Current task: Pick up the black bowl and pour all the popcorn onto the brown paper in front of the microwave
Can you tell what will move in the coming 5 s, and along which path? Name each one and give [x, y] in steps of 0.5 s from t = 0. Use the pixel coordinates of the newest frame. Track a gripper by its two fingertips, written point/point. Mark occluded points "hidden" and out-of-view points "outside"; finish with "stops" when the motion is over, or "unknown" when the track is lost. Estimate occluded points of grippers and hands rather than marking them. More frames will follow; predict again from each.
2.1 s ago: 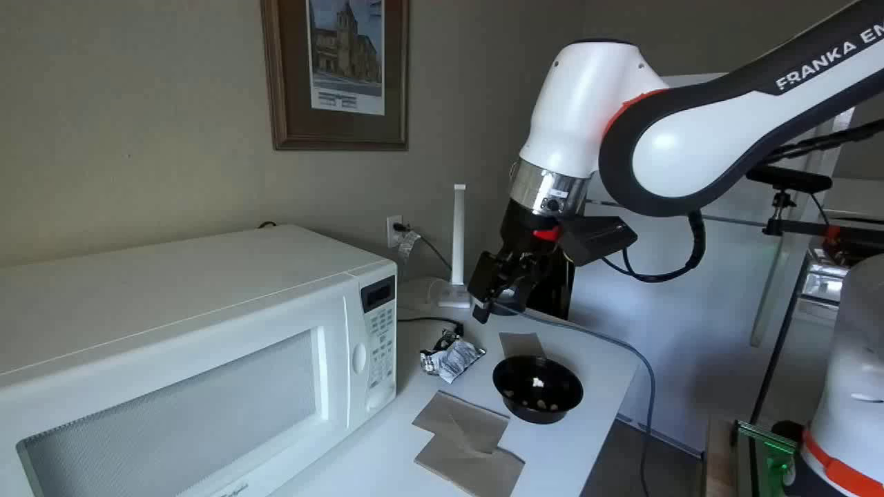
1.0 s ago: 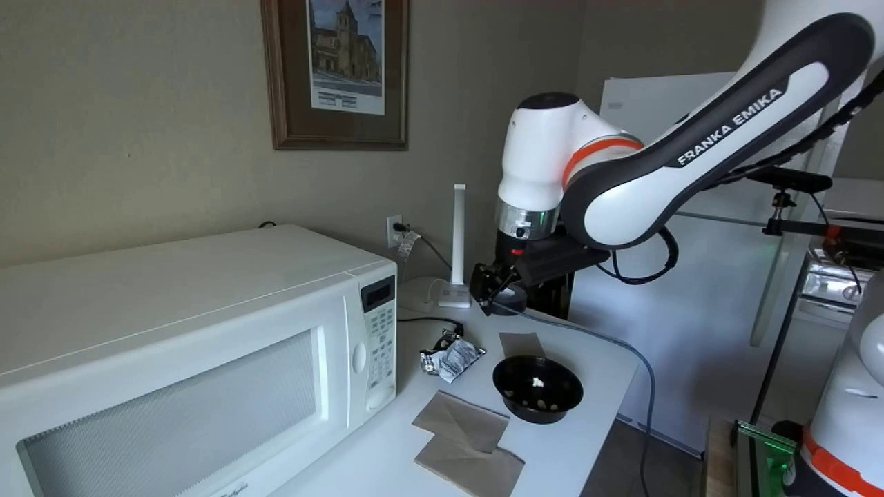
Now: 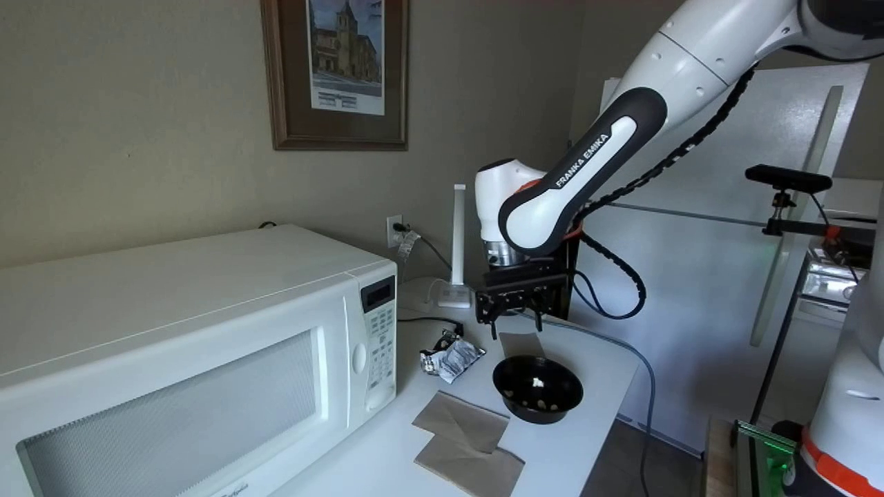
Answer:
black bowl: [537, 388] [537, 388] [537, 388] [537, 388] [537, 388] [537, 388] [536, 386] [538, 375] [545, 368] [537, 356] [504, 348]
white popcorn: [536, 403] [536, 403] [536, 403] [536, 403] [536, 403] [536, 403] [535, 401] [542, 389] [545, 379] [535, 368] [504, 369]
gripper: [537, 330]/[496, 338] [540, 335]/[501, 337] [547, 352]/[508, 352] [547, 355]/[507, 355] [536, 364]/[497, 362] [524, 371]/[490, 368] [511, 375]/[496, 373] [505, 373]/[503, 373] [516, 369]/[514, 369] [505, 352]/[503, 351] [476, 337]/[474, 336]

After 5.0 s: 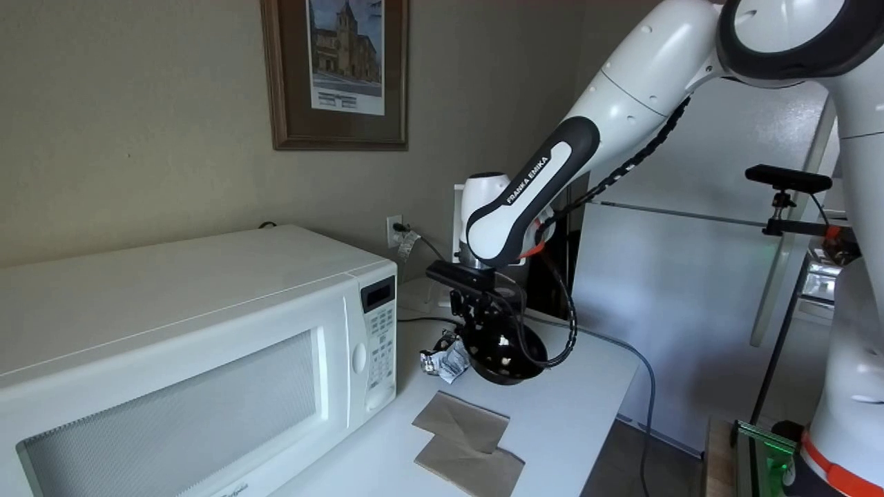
black bowl: [504, 348] [485, 351] [475, 348] [473, 348] [471, 343] [470, 338] [471, 329] [472, 320] [474, 311] [481, 341] [476, 346]
white popcorn: [504, 369] [485, 372] [477, 373] [474, 372] [472, 368] [470, 364] [470, 355] [471, 345] [472, 335] [483, 367] [479, 370]
gripper: [476, 337]/[474, 336] [456, 333]/[454, 332] [450, 327]/[449, 325] [449, 324]/[447, 322] [449, 322]/[447, 320] [446, 313]/[445, 312] [452, 300]/[450, 298] [455, 292]/[454, 290] [452, 286]/[450, 284] [453, 310]/[452, 308] [446, 315]/[444, 313]

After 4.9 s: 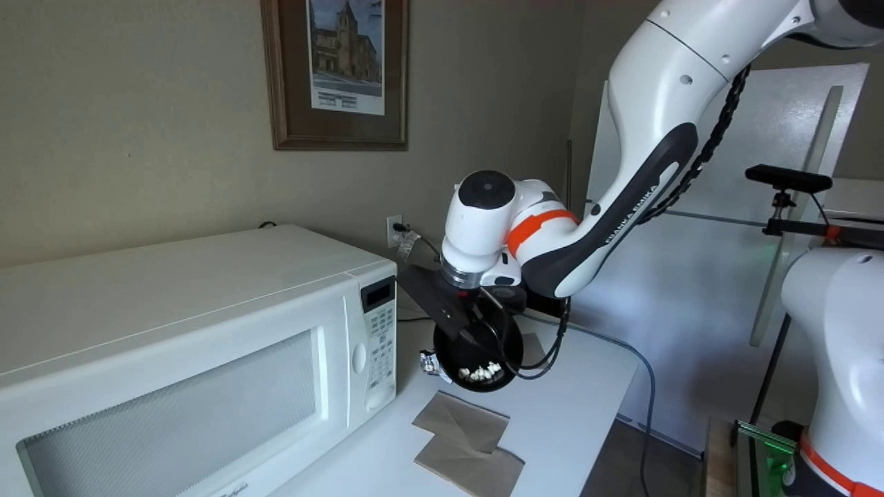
black bowl: [478, 347] [471, 344] [464, 345] [466, 354] [468, 364] [466, 366] [460, 363] [456, 362] [454, 363] [452, 364] [443, 359]
white popcorn: [481, 371] [473, 367] [467, 369] [467, 377] [467, 386] [461, 387] [453, 384] [449, 384] [448, 385] [448, 386] [439, 382]
gripper: [451, 321]/[449, 319] [442, 317]/[440, 315] [436, 319]/[434, 317] [431, 318]/[429, 316] [449, 339]/[447, 337] [444, 332]/[442, 330] [443, 331]/[442, 329] [438, 330]/[436, 327] [436, 334]/[435, 331] [438, 330]/[437, 328] [432, 326]/[431, 324]

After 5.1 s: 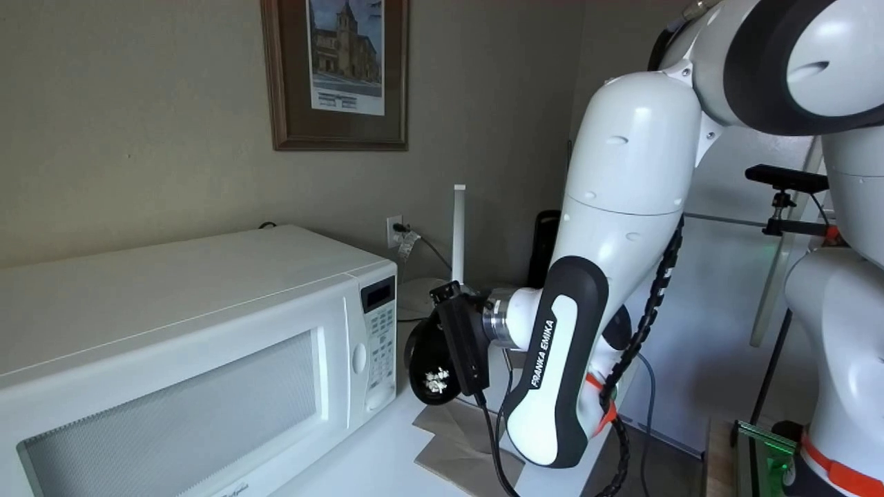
black bowl: [441, 358] [441, 360] [441, 360] [442, 359] [443, 359] [438, 340] [441, 344] [445, 353] [442, 351] [437, 341] [436, 340]
gripper: [429, 322]/[428, 320] [428, 323]/[427, 321] [427, 313]/[427, 311] [431, 322]/[430, 319] [431, 321]/[431, 318] [423, 295]/[422, 292] [433, 308]/[433, 305] [434, 313]/[434, 310] [432, 315]/[431, 312] [426, 301]/[426, 299] [427, 304]/[426, 301]

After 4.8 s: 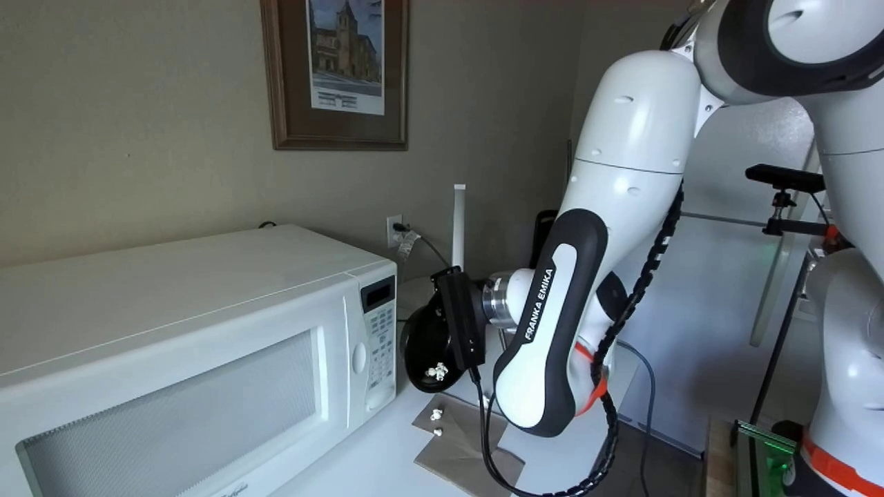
black bowl: [438, 345] [433, 333] [442, 349] [454, 360] [463, 353] [484, 354] [502, 363] [515, 376] [524, 384] stops
white popcorn: [441, 392] [439, 388] [445, 397] [450, 403] [454, 402] [460, 405] [462, 408] stops
gripper: [427, 307]/[426, 305] [422, 293]/[421, 290] [432, 314]/[431, 312] [440, 323]/[440, 320] [444, 314]/[443, 311] [466, 322]/[465, 319] [490, 343]/[489, 341] [499, 347]/[498, 345] [510, 365]/[499, 347] [523, 378]/[503, 346] [536, 402]/[515, 369]

